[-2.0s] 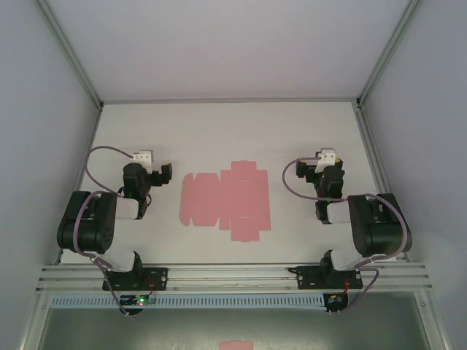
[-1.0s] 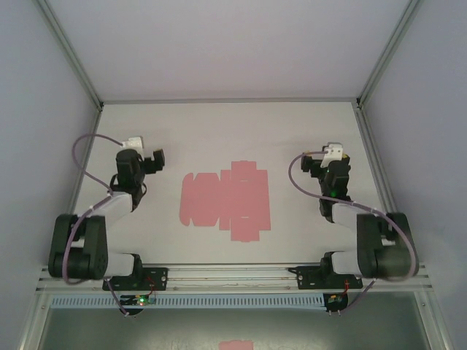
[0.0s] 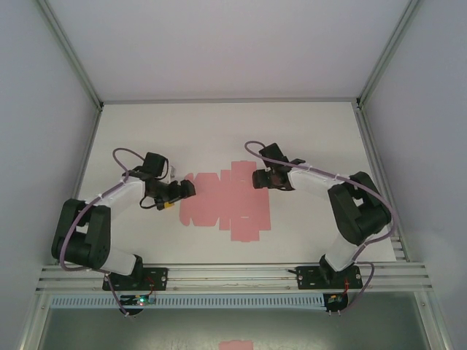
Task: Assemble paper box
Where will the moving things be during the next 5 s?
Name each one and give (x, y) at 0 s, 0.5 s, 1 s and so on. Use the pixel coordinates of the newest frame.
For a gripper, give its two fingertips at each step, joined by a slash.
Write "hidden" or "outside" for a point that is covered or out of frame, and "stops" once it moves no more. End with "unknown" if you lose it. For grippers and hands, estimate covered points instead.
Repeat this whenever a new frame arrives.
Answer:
pink paper box blank: (228, 200) (228, 200) (231, 199) (237, 194) (238, 187) (238, 174) (238, 165) (239, 162) (239, 157) (237, 154) (227, 155)
left gripper: (191, 191)/(171, 205) (196, 194)/(176, 207) (202, 195)/(183, 206) (210, 183)/(201, 189) (211, 178)/(207, 181) (207, 176)/(203, 179) (201, 175)/(198, 178) (200, 174)/(196, 177) (199, 171)/(196, 174) (208, 164)/(204, 167) (206, 169)/(202, 171)
right gripper: (255, 180)/(269, 175) (255, 183)/(266, 179) (256, 183)/(262, 182) (258, 180)/(262, 182) (260, 178)/(264, 179) (267, 173)/(273, 172) (276, 176)/(287, 168) (278, 176)/(289, 169) (281, 164)/(286, 163) (269, 168)/(272, 165) (243, 161)/(247, 158)

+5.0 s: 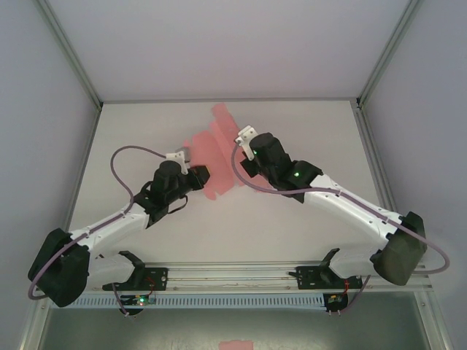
pink paper box blank: (227, 155) (230, 170) (233, 185) (233, 191) (236, 198) (234, 195) (234, 195) (226, 191) (218, 188) (216, 184) (218, 181)
left gripper: (206, 169)/(202, 171) (202, 172)/(188, 174) (198, 175)/(173, 177) (207, 176)/(186, 165) (214, 174)/(209, 172) (216, 168)/(212, 166) (216, 166)/(212, 165) (213, 158)/(209, 158) (209, 150)/(205, 151) (206, 151)/(198, 150) (202, 157)/(190, 155)
right gripper: (243, 161)/(247, 158) (242, 165)/(244, 161) (241, 168)/(242, 163) (242, 167)/(241, 162) (244, 169)/(242, 164) (246, 166)/(244, 161) (247, 166)/(245, 160) (237, 163)/(238, 159) (228, 161)/(230, 157) (227, 158)/(230, 155) (232, 155)/(235, 152)

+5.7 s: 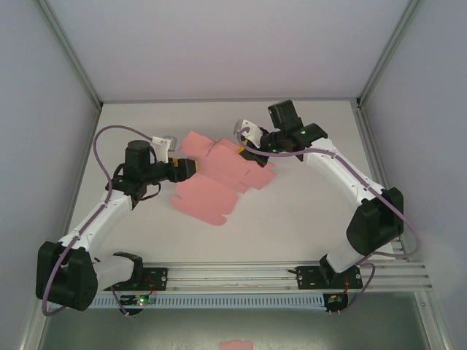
pink paper box blank: (220, 177) (218, 175) (218, 174) (220, 174) (221, 177) (223, 181) (225, 181) (225, 182) (226, 183) (228, 185) (230, 187)
left gripper: (197, 165)/(177, 160) (200, 169)/(183, 160) (200, 170)/(182, 158) (196, 166)/(192, 163) (205, 166)/(201, 164) (215, 165)/(211, 164) (222, 164)/(216, 162) (199, 163)/(180, 162) (176, 161)/(148, 161) (187, 163)/(171, 160) (197, 166)/(191, 162)
right gripper: (239, 150)/(242, 147) (239, 147)/(244, 141) (239, 149)/(246, 141) (239, 147)/(244, 139) (237, 152)/(241, 146) (236, 156)/(239, 153) (238, 157)/(242, 153) stops

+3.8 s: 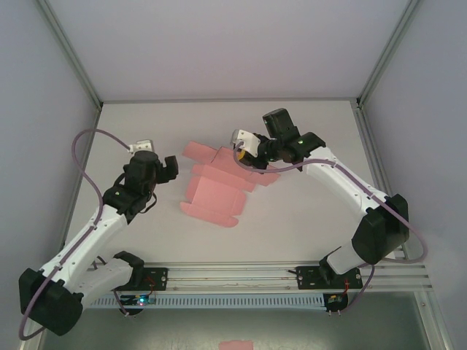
pink paper box blank: (225, 183) (227, 184) (230, 186) (231, 188) (232, 196) (238, 201) (240, 192) (240, 203) (239, 208) (241, 209) (245, 211)
left gripper: (173, 161)/(141, 162) (184, 162)/(164, 161) (194, 163)/(187, 159) (200, 173)/(196, 171) (206, 176)/(202, 175) (207, 187)/(203, 185) (207, 181)/(203, 179) (210, 189)/(207, 187) (198, 178)/(167, 179) (196, 190)/(174, 186) (217, 205)/(207, 196)
right gripper: (239, 157)/(242, 153) (239, 158)/(242, 153) (239, 158)/(242, 154) (234, 166)/(235, 162) (232, 177)/(232, 173) (235, 185)/(236, 180) (238, 171)/(239, 165) (237, 182)/(239, 176) (237, 187)/(239, 181) (239, 186)/(240, 180) (241, 188)/(243, 182)

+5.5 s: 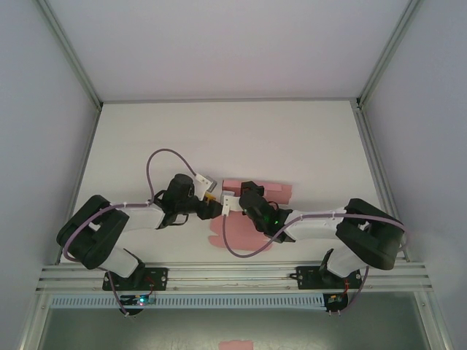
pink paper box blank: (247, 211) (248, 212) (250, 210) (250, 207) (250, 204) (252, 203) (253, 203) (253, 202) (249, 195) (254, 198) (250, 197)
left gripper: (221, 206)/(215, 198) (222, 207)/(217, 198) (226, 203)/(222, 195) (232, 193)/(228, 187) (234, 186)/(230, 182) (238, 181)/(233, 178) (242, 179)/(238, 176) (242, 177)/(237, 175) (235, 178)/(231, 176) (237, 173)/(234, 170) (239, 169)/(236, 166)
right gripper: (244, 190)/(246, 184) (245, 192)/(248, 186) (247, 190)/(250, 185) (248, 188)/(251, 183) (250, 186)/(253, 181) (253, 184)/(256, 179) (256, 182)/(259, 176) (256, 182)/(259, 176) (259, 174)/(278, 149) (280, 152)/(307, 146) (256, 168)/(276, 155)

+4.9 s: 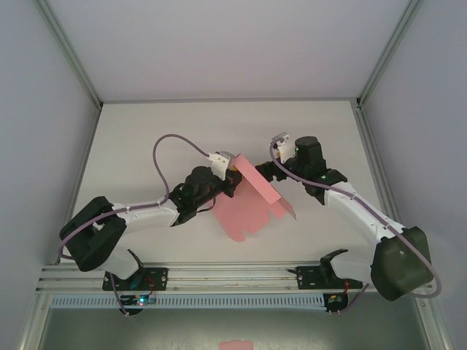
pink paper box blank: (251, 199) (244, 190) (247, 192) (240, 189) (237, 191) (236, 197) (237, 197) (239, 196) (243, 196) (239, 189) (231, 185)
left gripper: (239, 170)/(236, 167) (239, 163)/(235, 160) (241, 167)/(237, 164) (228, 166)/(224, 163) (223, 168)/(219, 165) (224, 173)/(220, 170) (226, 173)/(222, 170) (228, 173)/(224, 170) (230, 172)/(227, 169) (223, 169)/(220, 166) (211, 166)/(208, 163)
right gripper: (256, 169)/(277, 155) (255, 164)/(271, 155) (258, 166)/(275, 156) (271, 170)/(291, 152) (266, 177)/(281, 154) (248, 187)/(254, 160) (251, 187)/(254, 163) (254, 187)/(255, 166) (257, 186)/(258, 164) (256, 183)/(269, 152) (265, 172)/(286, 146)

